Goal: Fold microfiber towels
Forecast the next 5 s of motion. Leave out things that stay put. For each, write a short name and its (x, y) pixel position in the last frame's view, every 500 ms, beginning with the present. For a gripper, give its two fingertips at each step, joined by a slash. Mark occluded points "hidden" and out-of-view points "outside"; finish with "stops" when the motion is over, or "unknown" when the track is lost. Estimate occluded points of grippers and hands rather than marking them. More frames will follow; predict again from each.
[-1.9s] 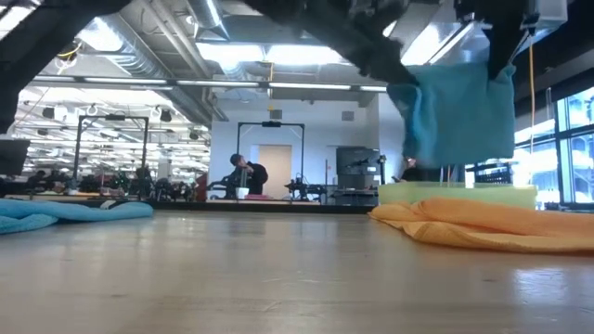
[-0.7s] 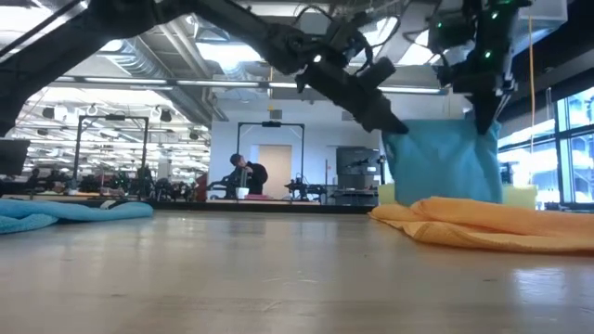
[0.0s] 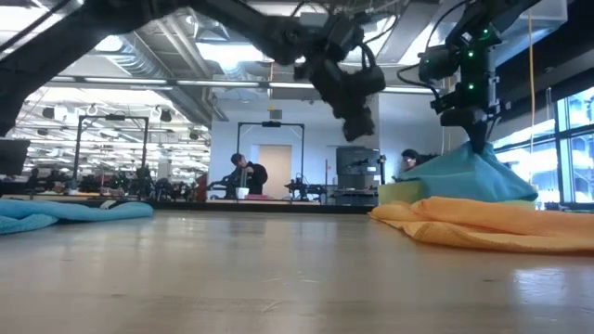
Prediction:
folded blue microfiber towel: (464, 177) (459, 182) (452, 192) (451, 191) (450, 189) (450, 189) (451, 193) hidden hidden hidden hidden
robot's left gripper: (372, 129)/(373, 132) (332, 100)/(333, 101) (311, 56)/(312, 56) (279, 59)/(280, 60) (248, 60)/(249, 61) (235, 65)/(235, 66) (226, 57)/(227, 58) (214, 61)/(214, 62) (206, 60)/(207, 62) (205, 52)/(205, 54) (202, 53)/(203, 55)
robot's right gripper: (479, 153)/(479, 153) (466, 166)/(467, 166) (455, 179)/(456, 179) (454, 177)/(458, 175) (454, 177)/(464, 171) (444, 159)/(455, 153) (448, 188)/(454, 188) (428, 211)/(432, 211) (433, 167)/(435, 166) (450, 193)/(451, 193) (458, 211)/(458, 211)

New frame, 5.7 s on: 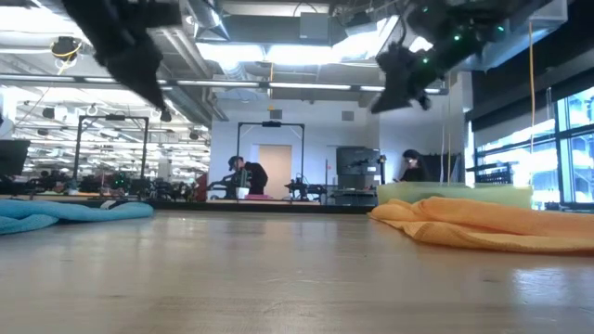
blue microfiber towel with tag: (58, 213) (58, 213) (58, 213) (58, 213) (82, 216) (92, 218) (97, 218) stops
robot's left gripper: (164, 108)/(165, 110) (112, 152)/(118, 158) (83, 175)/(89, 184) (91, 205)/(94, 213) (144, 218)/(153, 219) (191, 171)/(192, 169) (158, 193)/(164, 195) (161, 210)/(169, 209) (162, 211)/(171, 208) (159, 211)/(169, 203) (179, 205)/(187, 199)
robot's right gripper: (370, 113)/(371, 114) (334, 93)/(334, 94) (365, 33)/(364, 34) (371, 39)/(370, 40) (375, 47)/(374, 48) (382, 38)/(380, 39) (383, 48)/(382, 49) (384, 52)/(383, 53) (384, 52)/(383, 53) (379, 58)/(378, 59) (376, 60)/(375, 61)

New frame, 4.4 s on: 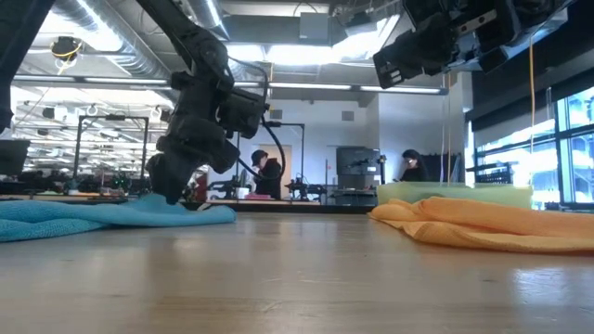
blue microfiber towel with tag: (99, 216) (100, 215) (100, 214) (97, 217) (97, 218) (97, 217) (109, 207) (133, 193) (170, 176) (198, 163) (188, 165)
robot's left gripper: (160, 212)/(170, 205) (171, 208)/(178, 202) (169, 202)/(177, 196) (165, 202)/(170, 199) (165, 213)/(172, 210) (154, 207)/(158, 206) (131, 193)/(131, 193) (171, 130)/(171, 130) outside outside outside
robot's right gripper: (383, 54)/(381, 55) (376, 60)/(375, 61) (377, 61)/(376, 62) (377, 61)/(375, 62) (377, 62)/(376, 63) (377, 62)/(376, 63) (378, 63)/(377, 64) (374, 94)/(373, 94) (351, 59)/(337, 63) outside/(304, 20) (296, 82)/(311, 99)

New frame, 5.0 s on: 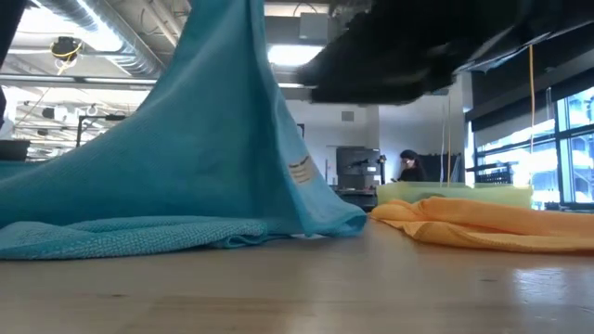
blue microfiber towel with tag: (188, 165) (190, 163) (193, 160) (200, 155) (197, 151) (194, 148) (237, 121) (218, 100) (237, 105) (232, 103) (240, 122)
robot's left gripper: outside outside outside outside outside (180, 9)/(180, 9) (188, 12)/(188, 12) outside outside outside outside
robot's right gripper: (296, 82)/(311, 99) (250, 156)/(292, 141) (338, 187)/(359, 166) (366, 178)/(366, 177) (342, 117)/(342, 117) (308, 79)/(308, 79) (303, 43)/(303, 42) outside (316, 21)/(316, 21) outside (449, 46)/(448, 47)

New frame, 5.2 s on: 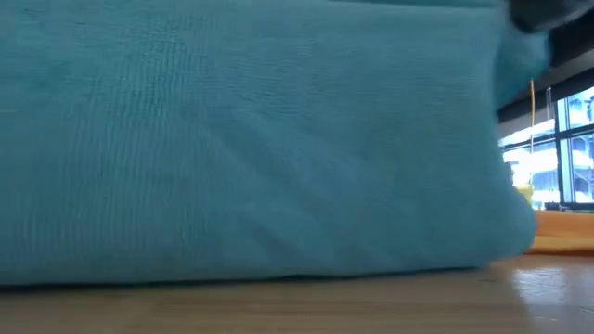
blue microfiber towel with tag: (255, 139) (226, 196) (209, 218) (201, 221) (182, 224) (185, 224) (188, 225) (193, 227) (198, 227) (193, 227) (181, 228)
robot's left gripper: outside outside (52, 189)/(52, 189) (75, 192)/(75, 192) (65, 185)/(62, 191) (64, 159)/(53, 168) (118, 204)/(111, 216) (131, 215)/(128, 227) (123, 194)/(118, 202) (112, 175)/(100, 181) (76, 243)/(58, 250)
robot's right gripper: (531, 23)/(530, 24) (380, 128)/(380, 128) (350, 205)/(350, 205) (334, 199)/(334, 199) (334, 200)/(332, 199) (335, 181)/(330, 183) (299, 191)/(293, 191) (296, 203)/(296, 204) (311, 209)/(312, 208) (307, 92)/(304, 104) (336, 198)/(333, 198)

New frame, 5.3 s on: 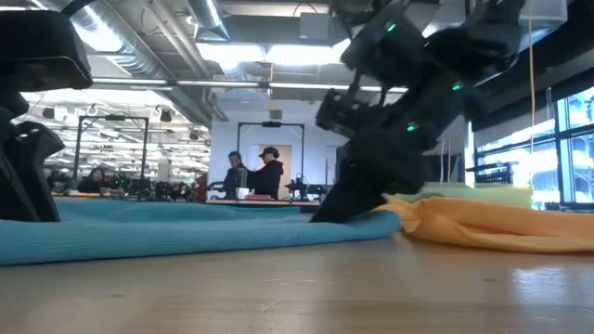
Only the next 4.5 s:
blue microfiber towel with tag: (175, 229) (159, 228) (153, 232) (153, 232) (153, 232) (154, 231) (144, 204) (141, 181) (162, 178) (186, 180)
robot's left gripper: (42, 248)/(20, 252) (119, 246)/(113, 242) (82, 157)/(63, 162) (45, 173)/(17, 180) outside outside outside outside (44, 225)/outside (35, 238)/(26, 244)
robot's right gripper: (314, 235)/(315, 232) (296, 216)/(297, 213) (274, 93)/(267, 103) (173, 224)/(164, 197) (170, 270)/(162, 235) (168, 266)/(167, 264) (138, 159)/(139, 158) (144, 90)/(144, 90) (160, 88)/(161, 88) (240, 120)/(240, 120)

